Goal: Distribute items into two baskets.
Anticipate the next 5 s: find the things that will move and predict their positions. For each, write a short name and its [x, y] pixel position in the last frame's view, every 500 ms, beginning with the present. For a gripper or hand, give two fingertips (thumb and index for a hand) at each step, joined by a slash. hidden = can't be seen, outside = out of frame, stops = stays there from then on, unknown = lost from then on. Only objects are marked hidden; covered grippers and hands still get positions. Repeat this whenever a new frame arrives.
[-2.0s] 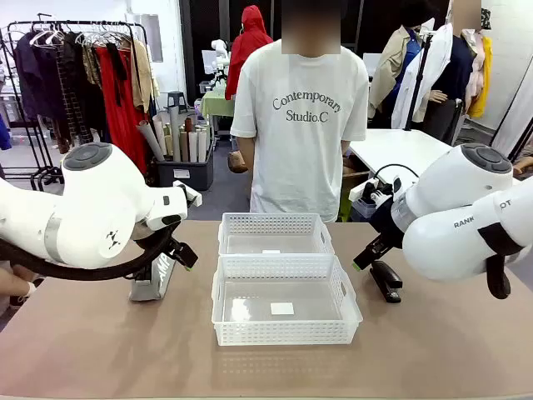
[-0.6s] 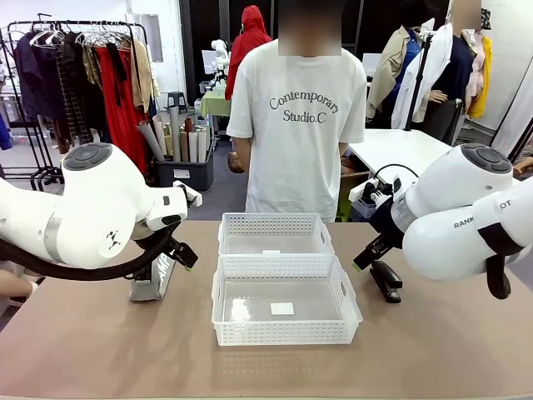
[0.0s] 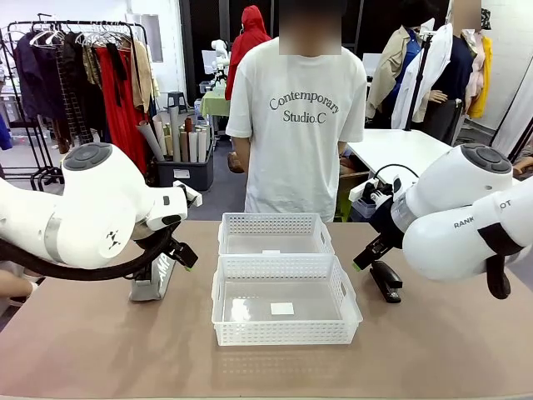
robot's left gripper: [190, 268]/[163, 252] [191, 270]/[163, 253] [197, 265]/[167, 252] [200, 258]/[169, 246] [200, 260]/[169, 248] [207, 254]/[176, 244] [233, 196]/[202, 203] [227, 188]/[199, 202] [224, 192]/[195, 211] [233, 131]/[219, 168] [219, 109]/[217, 151]
robot's right gripper: [379, 249]/[355, 266] [380, 247]/[356, 265] [394, 231]/[368, 252] [392, 232]/[364, 254] [393, 231]/[365, 253] [381, 233]/[352, 250] [362, 208]/[335, 205] [367, 199]/[342, 189] [356, 198]/[336, 181] [352, 185]/[342, 152] [368, 165]/[368, 125]

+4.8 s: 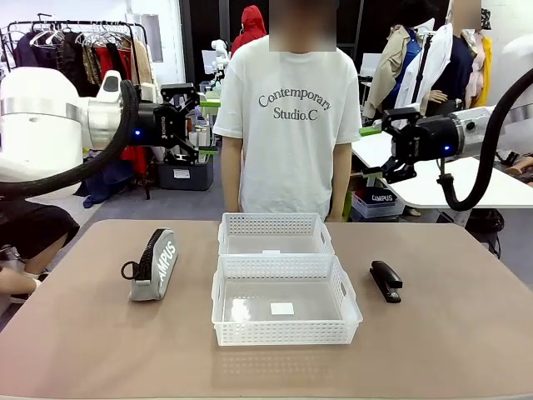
hand on the left: outside outside outside outside outside [251, 211]/[242, 218] [226, 204]/[205, 215] [206, 200]/[176, 212] stops
robot's right gripper: [362, 173]/[359, 134] [372, 159]/[373, 119] [372, 160]/[373, 119] [376, 146]/[382, 103] [383, 135]/[391, 90] stops

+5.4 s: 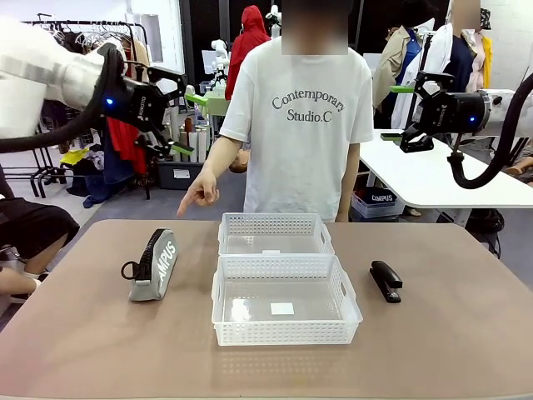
gray CAMPUS pencil case: [153, 265] [153, 265] [153, 265] [153, 265] [153, 265] [153, 265] [153, 265] [153, 265] [153, 265] [149, 253] [144, 237]
hand on the left: [209, 202]/[178, 215] [210, 201]/[178, 217] [209, 199]/[177, 212] [213, 199]/[184, 212] [215, 197]/[183, 211] [213, 197]/[182, 211] [210, 199]/[181, 213] [210, 202]/[180, 217] [210, 203]/[179, 219] [224, 197]/[206, 204] [241, 189]/[240, 185]
robot's left gripper: [207, 103]/[197, 148] [172, 148]/[140, 169] [168, 177]/[129, 180] [167, 177]/[128, 180] [168, 187]/[129, 188] [164, 232]/[126, 231] [168, 245]/[132, 244] [171, 251]/[136, 250] [165, 254]/[140, 253] [155, 255]/[147, 255] [150, 243]/[147, 243]

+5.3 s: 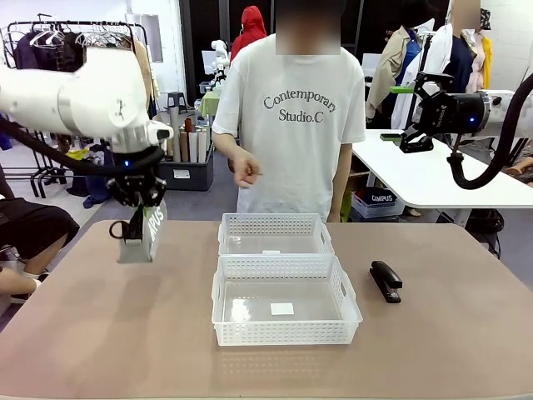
gray CAMPUS pencil case: [142, 228] [140, 184] [139, 150] [139, 141] [139, 143] [139, 143] [140, 143] [142, 145] [143, 146] [166, 148] [205, 146]
hand on the left: [252, 184]/[261, 174] [244, 206]/[242, 210] [241, 217]/[234, 227] outside outside [256, 184]/[252, 197] [265, 216]/[248, 241] [267, 216]/[251, 243] [270, 216]/[254, 245] [269, 218]/[254, 248] [268, 221]/[251, 252]
robot's left gripper: [146, 220]/[142, 220] [144, 170]/[140, 170] [143, 135]/[138, 135] [144, 127]/[140, 127] [144, 128]/[140, 128] [145, 128]/[140, 128] [145, 128]/[140, 128] [145, 128]/[140, 128] [145, 129]/[141, 129] [172, 137]/[168, 136] [209, 136]/[207, 134]

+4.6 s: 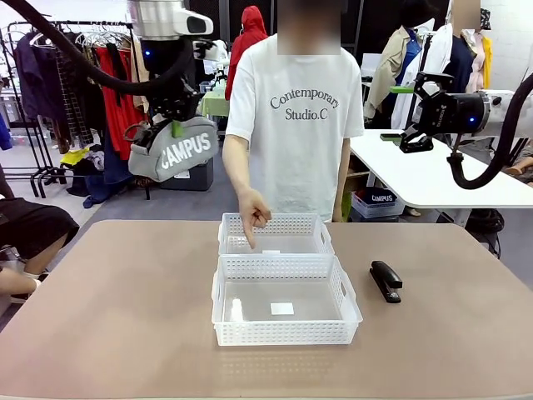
gray CAMPUS pencil case: [173, 148] [213, 146] [225, 141] [241, 153] [256, 165] [272, 177] stops
hand on the left: [269, 218]/[253, 248] [267, 222]/[251, 252] [266, 223]/[250, 254] outside outside outside outside [243, 213]/[237, 222] [242, 213]/[236, 222] [248, 211]/[242, 219] [251, 210]/[244, 218]
hand on the right: outside outside outside outside outside [321, 182]/[344, 162] [321, 179]/[344, 159] [324, 179]/[344, 159] [325, 199]/[335, 187] [304, 221]/[315, 254] [304, 220]/[315, 254]
robot's left gripper: [179, 136]/[176, 135] [215, 134]/[214, 133] [226, 131]/[225, 129] [237, 141]/[236, 140] [268, 166]/[268, 164] [271, 168]/[271, 167] stops

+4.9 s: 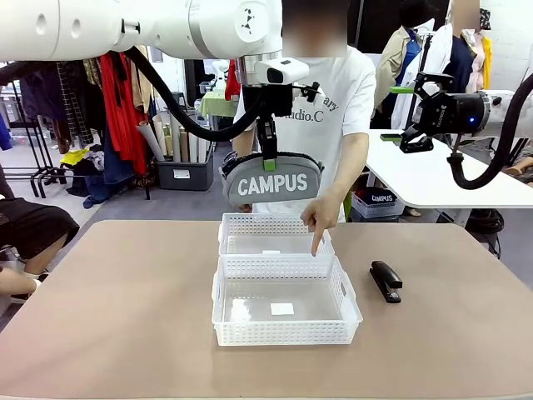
gray CAMPUS pencil case: [272, 178] [275, 184] [279, 207] [288, 236] [289, 244] [291, 252] [296, 273] [290, 292] [290, 299] stops
hand on the left: [251, 210]/[244, 218] outside outside [240, 216]/[233, 225] stops
hand on the right: [303, 221]/[314, 255] [307, 219]/[317, 252] [306, 218]/[315, 250] [306, 217]/[315, 248] [305, 218]/[315, 249] [304, 220]/[315, 251] [308, 221]/[317, 253] [310, 222]/[317, 255] [311, 219]/[317, 252] [332, 182]/[329, 201] [336, 219]/[341, 229]
robot's left gripper: [271, 170]/[271, 168] [274, 173]/[274, 171] [279, 199]/[279, 197] [288, 229]/[288, 226] [288, 235]/[287, 233] [289, 241]/[289, 239] [298, 265]/[297, 262] [289, 282]/[289, 279] [290, 288]/[290, 285] [290, 290]/[290, 286] [292, 292]/[289, 275]

